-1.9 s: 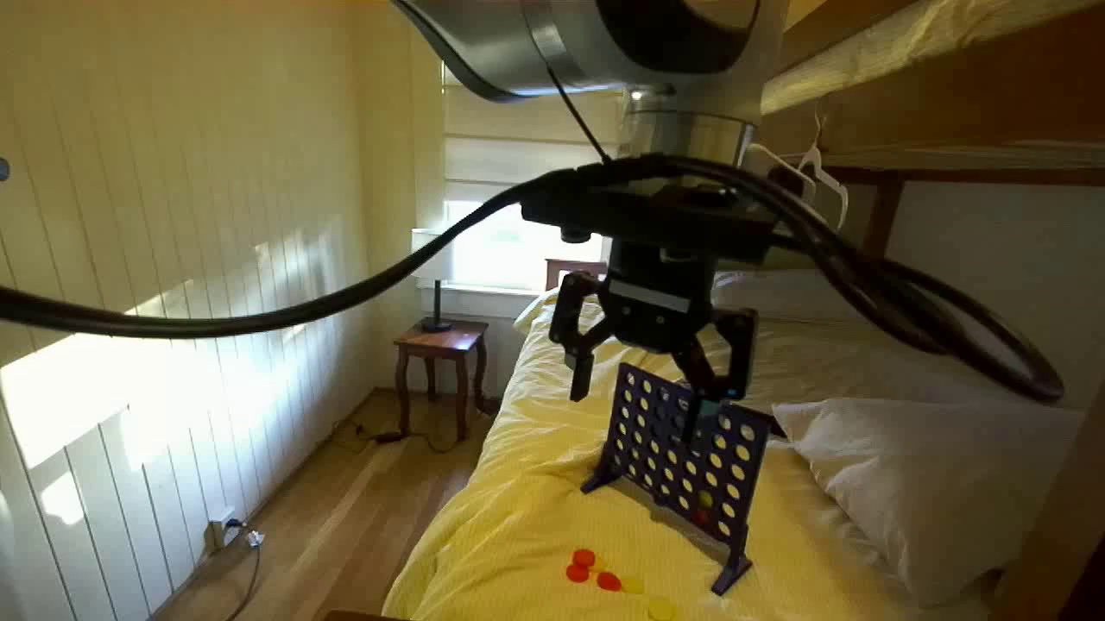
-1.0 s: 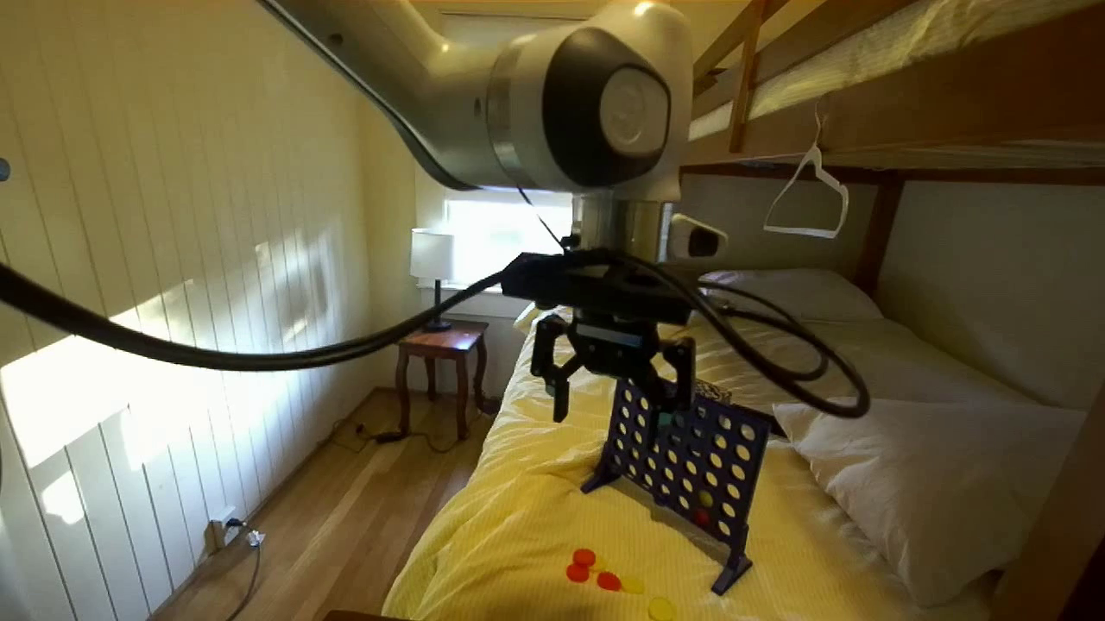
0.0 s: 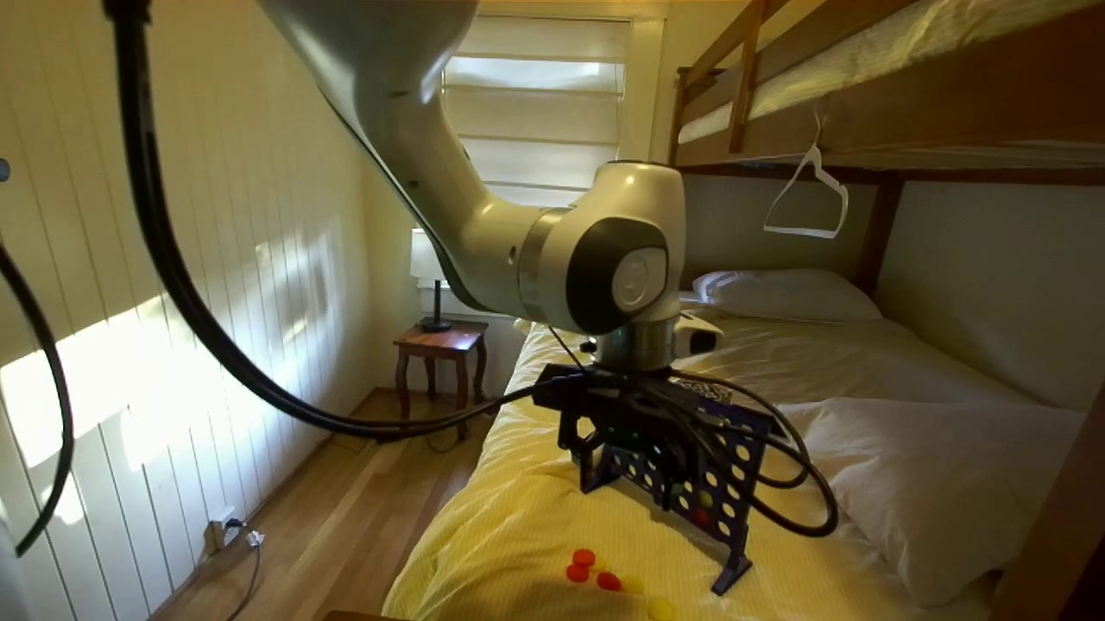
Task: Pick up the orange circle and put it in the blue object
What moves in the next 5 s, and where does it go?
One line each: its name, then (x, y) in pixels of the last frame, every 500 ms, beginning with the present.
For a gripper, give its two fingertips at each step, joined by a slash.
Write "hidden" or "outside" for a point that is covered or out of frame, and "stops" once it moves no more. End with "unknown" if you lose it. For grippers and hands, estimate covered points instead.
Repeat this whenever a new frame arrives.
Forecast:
gripper: (667, 504)/(592, 483) (663, 504)/(589, 484) (633, 519)/(567, 503) (626, 553)/(564, 538) (625, 562)/(564, 548) (619, 557)/(562, 548) (607, 561)/(574, 556) (606, 559)/(577, 554) (603, 558)/(581, 554) (614, 554)/(575, 548) (613, 555)/(581, 550)

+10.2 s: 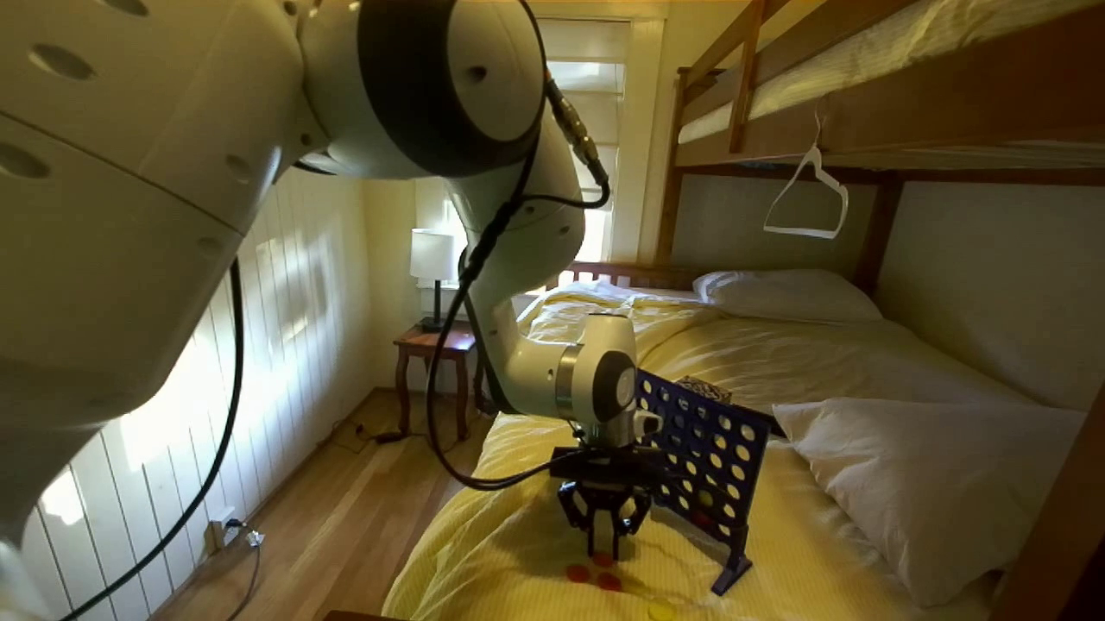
orange-red disc: (603, 559) (614, 562) (615, 564) (615, 564) (615, 564) (616, 565) (617, 565) (618, 565) (618, 564) stops
gripper: (615, 555)/(594, 552) (606, 554)/(603, 554) (624, 553)/(590, 548) (644, 551)/(586, 543) (644, 559)/(597, 552) (639, 562)/(603, 556) (632, 563)/(607, 558) (629, 562)/(610, 559) (645, 560)/(598, 552) (639, 566)/(609, 561) (629, 566)/(624, 565)

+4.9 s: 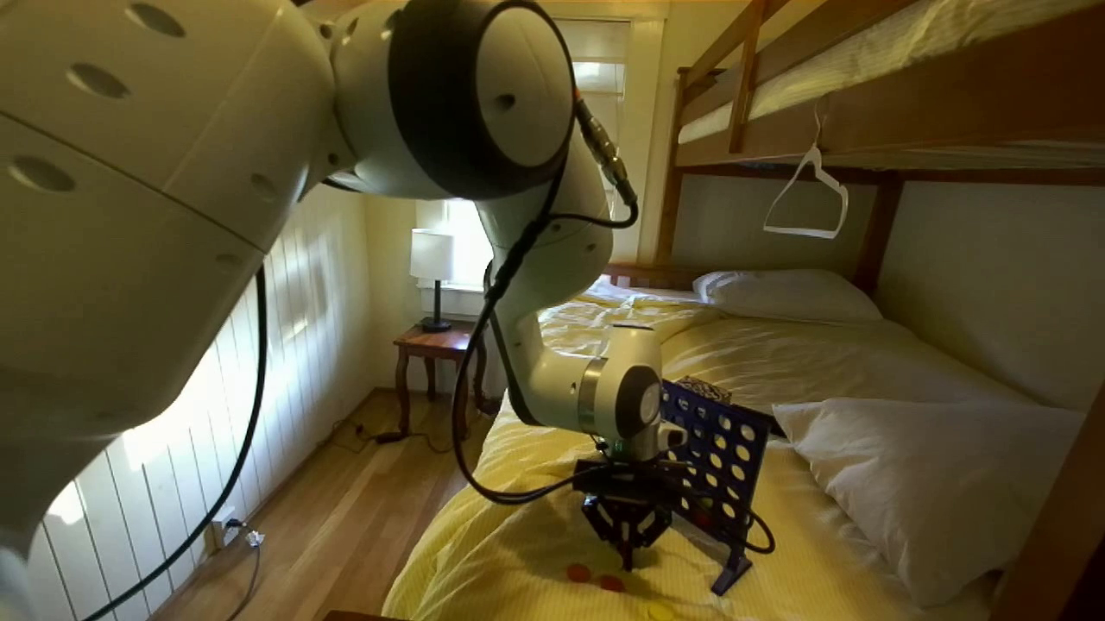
gripper: (629, 566)/(623, 565) (630, 565)/(623, 564) (633, 563)/(623, 561) (635, 561)/(622, 559) (644, 558)/(615, 554) (643, 555)/(617, 552) (649, 552)/(614, 547) (643, 552)/(620, 549) (635, 551)/(627, 550) stops

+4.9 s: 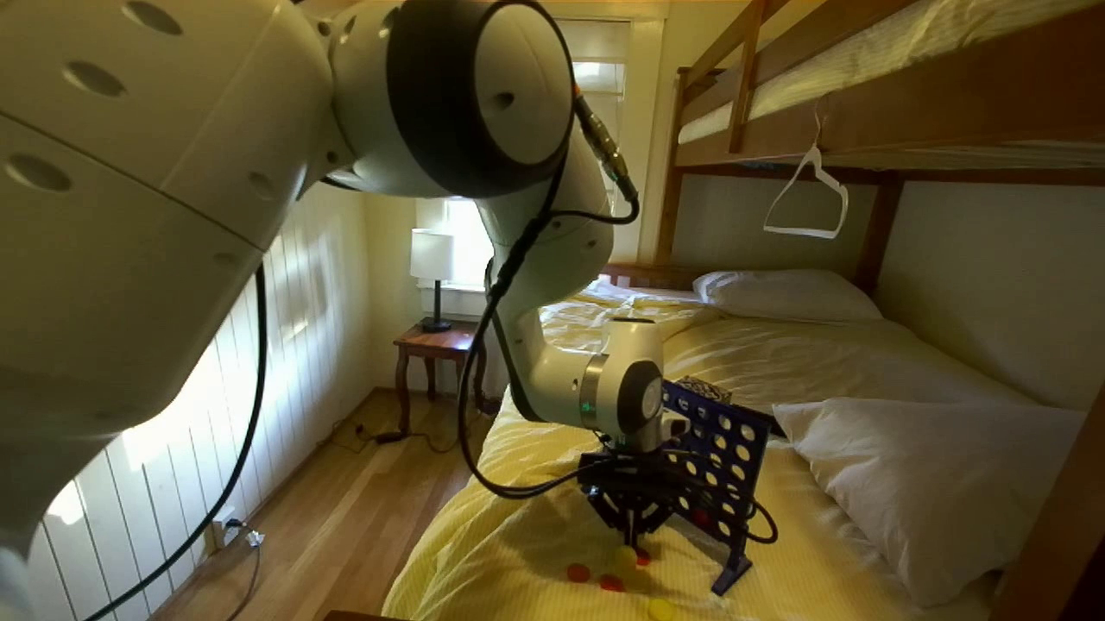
orange-red disc: (641, 554) (645, 537) (635, 514) (621, 470) (631, 432) (652, 415) (666, 401) (675, 394) (680, 385) (684, 378) hidden
gripper: (633, 551)/(631, 551) (641, 534)/(638, 533) (632, 511)/(629, 510) (618, 464)/(616, 462) (626, 412)/(625, 410) (648, 396)/(647, 393) (668, 388)/(668, 385) (677, 384)/(677, 382) (685, 382)/(685, 379) (697, 376)/(697, 373) (714, 376)/(714, 373)

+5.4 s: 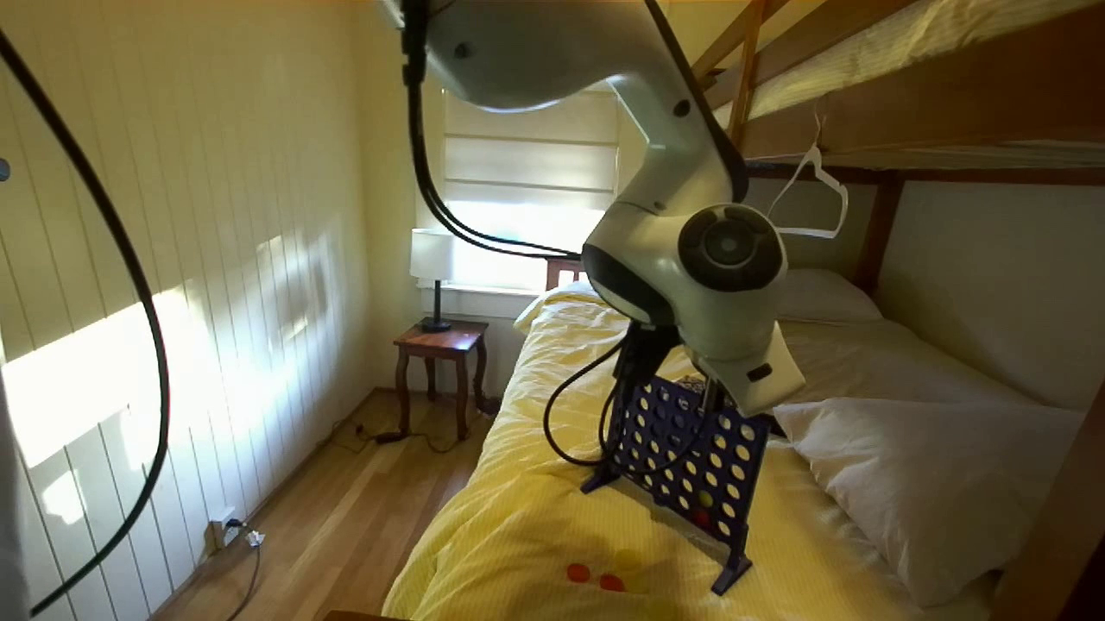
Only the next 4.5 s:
gripper: (719, 384)/(720, 381) (727, 384)/(728, 381) (740, 387)/(742, 385) (743, 388)/(744, 386) (753, 391)/(754, 388) (746, 393)/(748, 391) (741, 399)/(743, 396) (741, 393)/(743, 390) stops

